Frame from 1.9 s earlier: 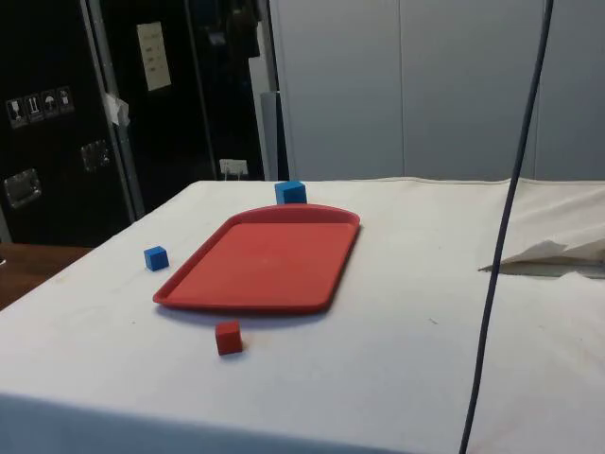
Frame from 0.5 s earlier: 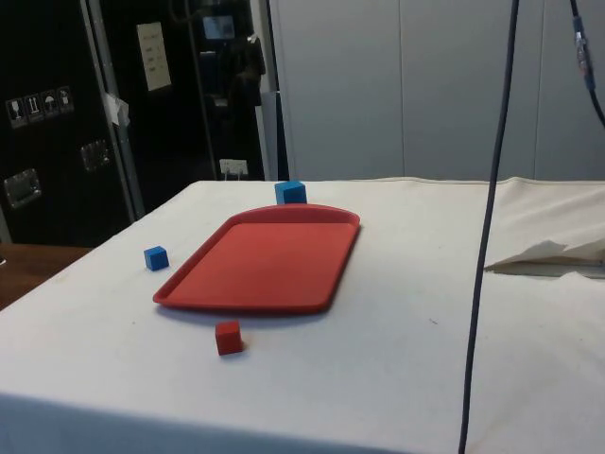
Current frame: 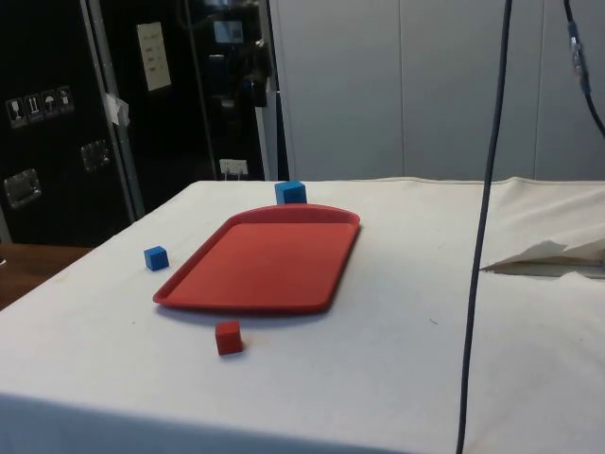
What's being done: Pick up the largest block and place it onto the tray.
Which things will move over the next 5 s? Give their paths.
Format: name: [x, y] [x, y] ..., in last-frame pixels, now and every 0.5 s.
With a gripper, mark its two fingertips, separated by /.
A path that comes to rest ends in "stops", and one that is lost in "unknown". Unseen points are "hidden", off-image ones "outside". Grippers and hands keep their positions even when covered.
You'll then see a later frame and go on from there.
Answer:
black robot gripper: [229, 123]/[260, 106] [240, 124]/[270, 112] [247, 137]/[278, 124] [255, 149]/[286, 135] [265, 163]/[295, 148] [273, 175]/[303, 161] [272, 185]/[303, 171] [272, 193]/[305, 179] [273, 199]/[307, 185] [277, 203]/[305, 190] [278, 201]/[302, 187]

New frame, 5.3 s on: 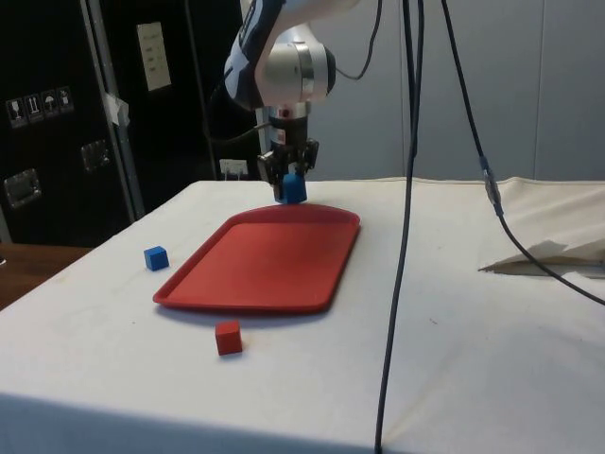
large blue block: [291, 188] [286, 174] [280, 151] [270, 144] [265, 152] [260, 157] [258, 164] [261, 185] [270, 205] [271, 215] [272, 225]
black robot gripper: [278, 199]/[301, 184] [273, 184]/[297, 170] [267, 161]/[291, 147] [257, 151]/[283, 137] [251, 159]/[276, 144] [246, 165]/[272, 148] [243, 174]/[269, 155] [247, 196]/[274, 177] [255, 216]/[283, 195] [251, 218]/[284, 198] [247, 219]/[286, 201]

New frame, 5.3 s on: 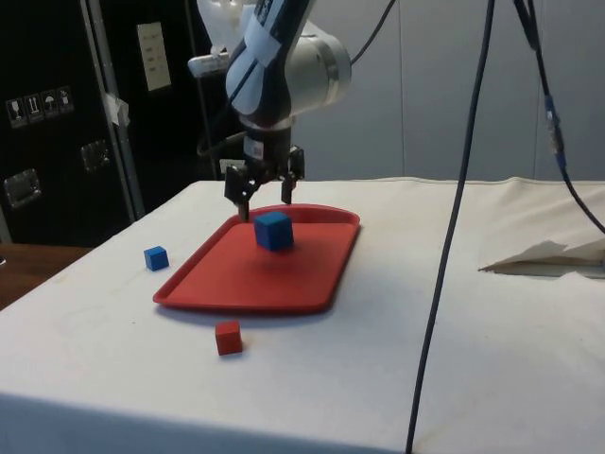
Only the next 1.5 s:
black robot gripper: [244, 220]/[286, 203] [233, 198]/[277, 184] [222, 176]/[268, 164] [212, 153]/[258, 145]

